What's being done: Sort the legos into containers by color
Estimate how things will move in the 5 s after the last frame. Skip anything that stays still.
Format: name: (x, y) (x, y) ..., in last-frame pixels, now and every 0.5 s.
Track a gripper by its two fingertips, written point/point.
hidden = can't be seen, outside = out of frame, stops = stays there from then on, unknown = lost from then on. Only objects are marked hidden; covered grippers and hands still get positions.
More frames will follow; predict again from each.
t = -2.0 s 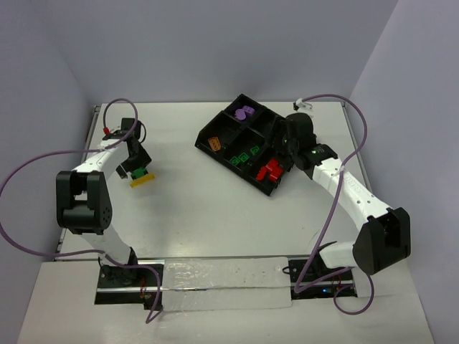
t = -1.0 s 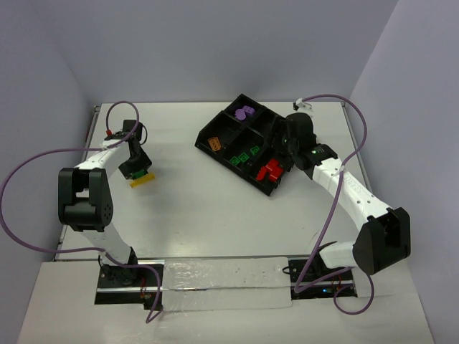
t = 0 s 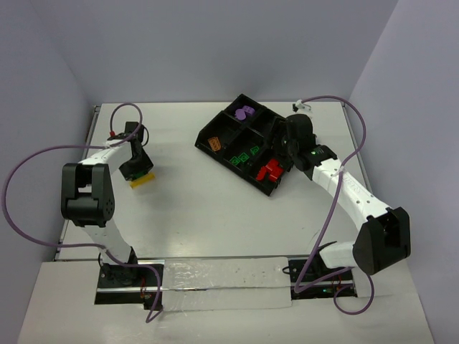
long yellow lego plate: (142, 181) (143, 183) (153, 185) (167, 172) (179, 159) (180, 159) (179, 159) (179, 159) (185, 162) (210, 157) (265, 139)
small green lego brick: (139, 173) (141, 177) (151, 178) (163, 167) (173, 156) (174, 156) (174, 156) (174, 156) (177, 153) (172, 147) (184, 140)
robot's left gripper: (132, 180)/(145, 173) (135, 181)/(144, 176) (146, 181)/(154, 178) (161, 164)/(167, 159) (172, 157)/(177, 150) (175, 156)/(179, 150) (175, 156)/(180, 150) (174, 157)/(179, 150) (175, 155)/(180, 149) (168, 148)/(173, 142) (182, 140)/(189, 136)
robot's right gripper: (265, 139)/(282, 143) (265, 138)/(282, 143) (266, 137)/(283, 142) (232, 152)/(248, 152) (199, 167)/(212, 166) (189, 157)/(203, 157) (183, 155)/(197, 155) (182, 154)/(187, 154) (187, 155)/(194, 155) (214, 150)/(222, 150) (286, 132)/(294, 135)

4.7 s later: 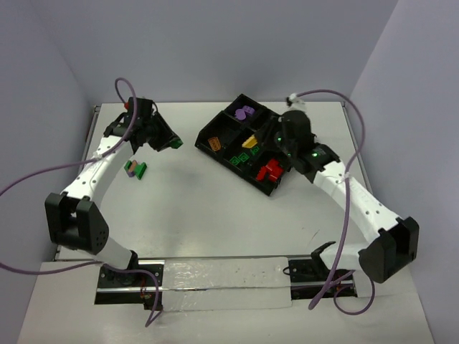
long yellow lego plate: (252, 140) (276, 138) (296, 136) (289, 141) (285, 143) stops
small green lego brick: (176, 143) (190, 137) (203, 132) (208, 134) (225, 135) (238, 145) (237, 155) stops
robot's left gripper: (173, 143)/(179, 138) (191, 133)/(198, 130) (200, 132)/(207, 129) (205, 133)/(212, 131) (226, 133)/(233, 132) (232, 138)/(251, 135) (189, 137)/(209, 130) (130, 167)/(148, 158) (131, 175)/(147, 168) (136, 176)/(146, 172) (146, 174)/(147, 173)
robot's right gripper: (256, 134)/(264, 137) (301, 125)/(309, 129) (299, 126)/(307, 130) (289, 127)/(307, 135) (289, 121)/(307, 130) (293, 121)/(313, 130) (288, 132)/(307, 140) (272, 133)/(291, 140) (269, 133)/(288, 140) (266, 129)/(285, 136) (263, 128)/(283, 134)

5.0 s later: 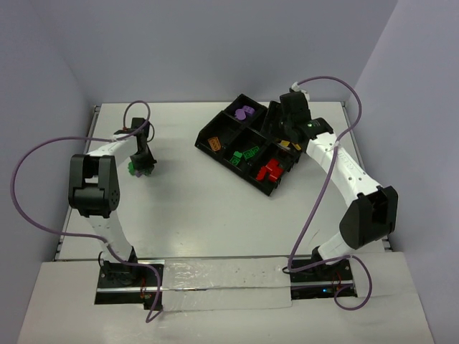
green rectangular lego brick: (132, 168) hidden hidden hidden hidden (166, 189) (166, 189) (166, 189) (167, 188) (172, 176) (175, 169)
purple lego with orange pattern: (138, 171) hidden hidden hidden hidden (172, 188) (172, 188) (172, 188) (172, 188) (177, 176) (180, 169)
flat green lego plate: (148, 170) (173, 148) (193, 133) (200, 128) hidden (180, 183) (180, 183) (180, 183) (180, 183) (184, 170) (187, 163)
small green lego brick: (143, 170) (169, 148) (188, 132) (194, 127) hidden (176, 185) (176, 185) (176, 185) (177, 184) (181, 172) (184, 166)
robot's left gripper: (147, 174)/(149, 173) (174, 165)/(176, 164) (199, 140)/(201, 139) (191, 151)/(193, 150) (172, 192)/(190, 187) (161, 173)/(178, 165) (157, 193)/(171, 185) (162, 190)/(171, 183) (163, 187)/(167, 184) (167, 179)/(169, 178) (171, 168)/(173, 167)
robot's right gripper: (263, 129)/(282, 134) (260, 130)/(280, 135) (244, 128)/(262, 132) (244, 131)/(263, 135) (245, 134)/(264, 139) (242, 138)/(261, 141) (242, 138)/(261, 141) (242, 138)/(262, 141) (241, 139)/(261, 142) (209, 159)/(227, 159) (190, 162)/(205, 164)

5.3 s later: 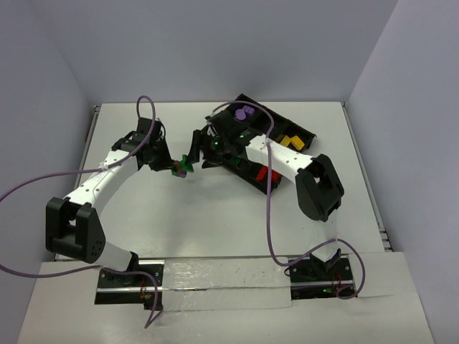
green rectangular lego brick: (175, 169) (175, 169) (174, 178) (174, 183) (191, 159) (230, 144) (244, 156) (239, 164) stops
purple lego with orange pattern: (180, 169) (180, 170) (185, 177) (193, 182) (225, 166) (271, 158) (273, 159) (244, 150) (218, 141) (208, 142) (204, 142)
flat green lego plate: (188, 163) (188, 164) (193, 172) (202, 177) (233, 162) (275, 153) hidden (253, 147) (229, 137) (219, 136) (216, 135)
small green lego brick: (184, 166) (184, 166) (190, 174) (198, 178) (230, 163) (272, 155) hidden (250, 148) (224, 138) (214, 138) (211, 138)
robot's left gripper: (171, 167)/(173, 166) (171, 167)/(173, 167) (170, 171)/(172, 171) (169, 183)/(171, 182) (184, 148)/(185, 148) (227, 139)/(227, 139) (231, 143)/(247, 139) (195, 143)/(204, 137) (200, 145)/(203, 142) (204, 140)/(203, 139) (208, 140)/(207, 140)
robot's right gripper: (186, 164)/(202, 167) (181, 167)/(190, 169) (183, 171)/(189, 173) (193, 181)/(199, 184) (231, 157)/(239, 160) (280, 158)/(288, 161) (282, 161)/(291, 164) (243, 150)/(249, 153) (221, 136)/(224, 138) (215, 139)/(216, 140) (212, 141)/(213, 141)

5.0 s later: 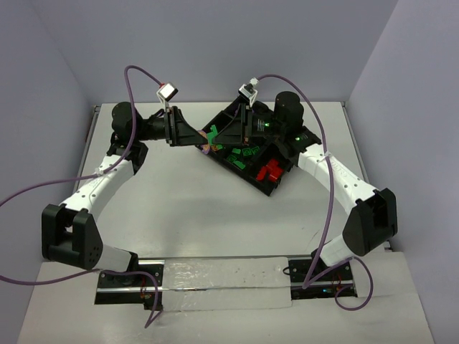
purple lego with orange pattern: (204, 142) (202, 141) (209, 119) (232, 104) (242, 112) (246, 117) stops
flat green lego plate: (216, 135) (226, 132) (255, 129) (279, 132) (280, 136) (277, 138) (256, 145) (231, 153) (220, 149) (214, 150) (214, 150)
small green lego brick: (211, 138) (221, 134) (250, 129) (274, 132) (275, 136) (273, 138) (252, 145) (227, 154) (216, 151) (209, 152) (209, 151)
robot's left gripper: (208, 140)/(207, 140) (206, 140)/(205, 139) (206, 106)/(208, 103) (232, 104)/(235, 101) (241, 106)/(243, 102) (240, 107)/(247, 98) (230, 94)/(238, 85) (193, 129)/(200, 124) (196, 153)/(198, 152) (199, 146)/(198, 144) (208, 151)/(207, 149)
robot's right gripper: (212, 141)/(213, 141) (222, 134)/(224, 136) (252, 129)/(259, 133) (274, 134)/(281, 137) (275, 139)/(282, 143) (271, 140)/(279, 143) (263, 144)/(271, 146) (227, 157)/(231, 159) (216, 152)/(219, 153) (211, 155)/(214, 155) (211, 154)/(213, 154)

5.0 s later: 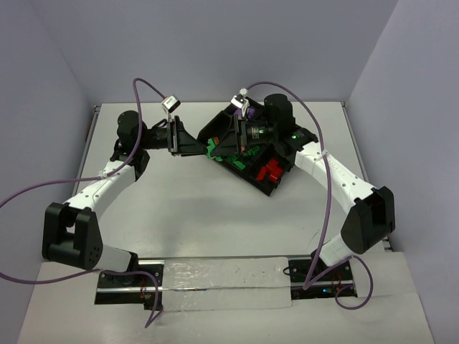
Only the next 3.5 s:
flat green lego plate: (214, 150) (214, 150) (214, 150) (223, 154) (245, 153) (245, 154) (247, 156) (248, 158)
small green lego brick: (209, 151) (209, 151) (207, 153) (195, 160) (198, 153) (212, 147) (227, 147) (243, 151)
robot's left gripper: (208, 151)/(207, 149) (209, 151)/(208, 149) (207, 151)/(207, 150) (191, 164)/(191, 161) (194, 156)/(197, 152) (207, 148)/(211, 144) (221, 144)/(226, 140) (231, 139)/(246, 129)
robot's right gripper: (211, 154)/(213, 154) (210, 154)/(212, 154) (210, 153)/(213, 154) (214, 159)/(218, 161) (243, 150)/(250, 152) (240, 143)/(258, 147) (246, 131)/(266, 137) (268, 132)/(291, 141)

